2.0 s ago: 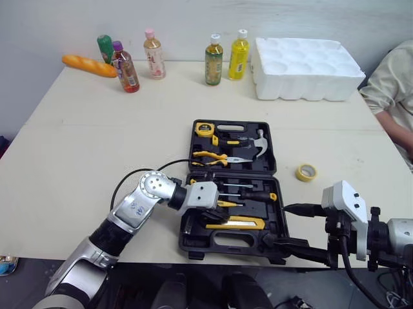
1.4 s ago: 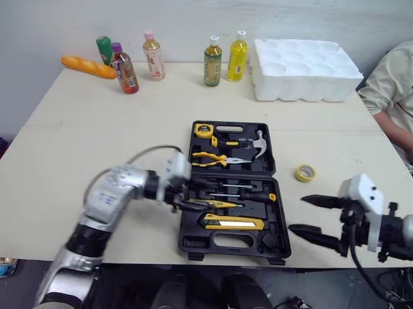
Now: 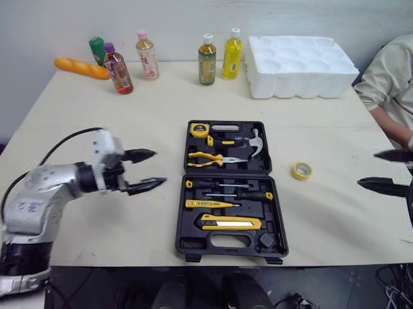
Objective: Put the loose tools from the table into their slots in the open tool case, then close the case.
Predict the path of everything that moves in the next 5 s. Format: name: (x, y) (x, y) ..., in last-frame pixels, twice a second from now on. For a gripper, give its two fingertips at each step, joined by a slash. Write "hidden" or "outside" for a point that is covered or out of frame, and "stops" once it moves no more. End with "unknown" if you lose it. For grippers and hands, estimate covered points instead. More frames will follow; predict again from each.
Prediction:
yellow tape roll: (301, 171) (302, 168) (300, 167) (299, 166) (299, 166) (298, 168) (293, 177) (271, 218) (266, 235) (270, 229) (269, 232)
left gripper: (157, 153)/(167, 179) (203, 151)/(207, 184) (224, 148)/(227, 183) (228, 146)/(230, 182) (230, 147)/(232, 184) (231, 146)/(232, 185) (229, 150)/(230, 189) (223, 182)/(219, 219) (223, 195)/(215, 236) (228, 192)/(217, 232) (227, 190)/(217, 230)
right gripper: (373, 155)/(357, 182) (323, 151)/(324, 177) (304, 153)/(314, 179) (302, 159)/(314, 184) (298, 162)/(311, 188) (294, 165)/(303, 186) (289, 175)/(293, 188) (274, 220)/(275, 230) (268, 236)/(267, 250) (272, 225)/(272, 248) (266, 229)/(266, 247)

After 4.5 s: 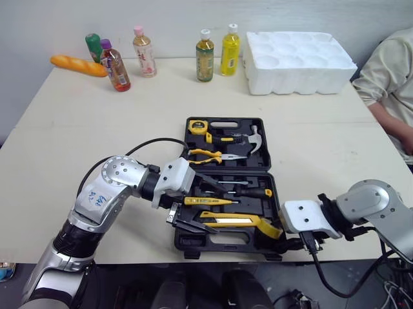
yellow tape roll: (270, 229) (269, 232) (268, 236) (267, 240) (267, 239) (270, 241) (271, 240) stops
left gripper: (228, 192)/(217, 232) (227, 190)/(217, 230) (227, 189)/(216, 229) (226, 187)/(216, 228) (210, 180)/(203, 216) (166, 170)/(166, 173) (175, 171)/(174, 174) (183, 172)/(183, 175) (188, 174)/(187, 177) (188, 171)/(188, 174) (193, 161)/(193, 164)
right gripper: (272, 225)/(272, 248) (266, 229)/(266, 247) (260, 234)/(260, 245) (254, 239)/(255, 244) (261, 207)/(262, 212) (283, 175)/(283, 178) (278, 174)/(278, 177) (274, 173)/(274, 176) (274, 174)/(274, 177) (274, 171)/(274, 174) (264, 162)/(265, 165)

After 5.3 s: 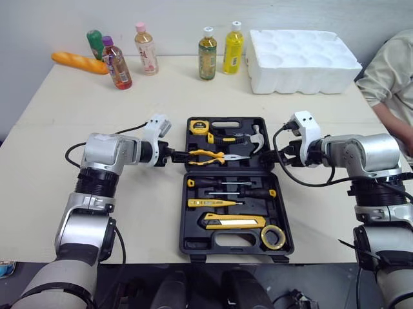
yellow tape roll: (273, 238) (276, 235) (277, 229) (263, 203) hidden hidden hidden hidden hidden hidden hidden
black tool case: (234, 190) (236, 186) (237, 182) (232, 138) (229, 162) (226, 186) (225, 193) (225, 192) (225, 191) (226, 192) (227, 197)
left gripper: (196, 155)/(196, 158) (194, 154)/(194, 158) (193, 151)/(193, 155) (189, 119)/(188, 123) (146, 144)/(151, 153) (103, 170)/(114, 183) (112, 169)/(122, 182) (149, 155)/(154, 161) (181, 143)/(181, 146) (191, 149)/(191, 151) (185, 166)/(185, 168)
right gripper: (259, 156)/(259, 160) (268, 152)/(269, 156) (268, 150)/(269, 154) (272, 123)/(273, 127) (302, 158)/(300, 169) (331, 194)/(328, 210) (323, 215)/(320, 230) (293, 231)/(292, 239) (269, 241)/(269, 245) (270, 230)/(270, 233) (276, 220)/(276, 223)

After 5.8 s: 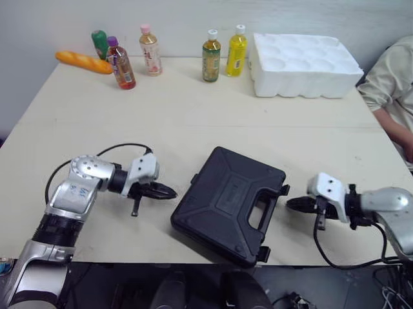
left gripper: (177, 194)/(176, 196) (254, 163)/(253, 165) (268, 181)/(266, 183) (265, 180)/(262, 183) (263, 179)/(261, 182) (261, 178)/(259, 181) (255, 201)/(252, 204) (248, 225)/(245, 227) (245, 238)/(242, 241) (248, 234)/(245, 236) (240, 230)/(237, 234)
right gripper: (286, 203)/(286, 205) (294, 193)/(294, 196) (289, 191)/(289, 194) (281, 191)/(281, 193) (278, 189)/(278, 191) (276, 188)/(276, 191) (276, 214)/(276, 217) (276, 240)/(276, 244) (270, 256)/(270, 260) (260, 254)/(260, 259) (268, 249)/(268, 255)

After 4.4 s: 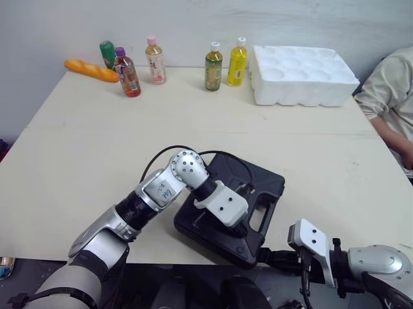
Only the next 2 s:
left gripper: (248, 234)/(245, 236) (248, 234)/(245, 236) (208, 214)/(205, 225) (168, 194)/(165, 214) (128, 174)/(125, 203)
right gripper: (259, 254)/(259, 259) (261, 254)/(261, 258) (297, 230)/(293, 245) (332, 206)/(325, 231) (368, 182)/(357, 218)

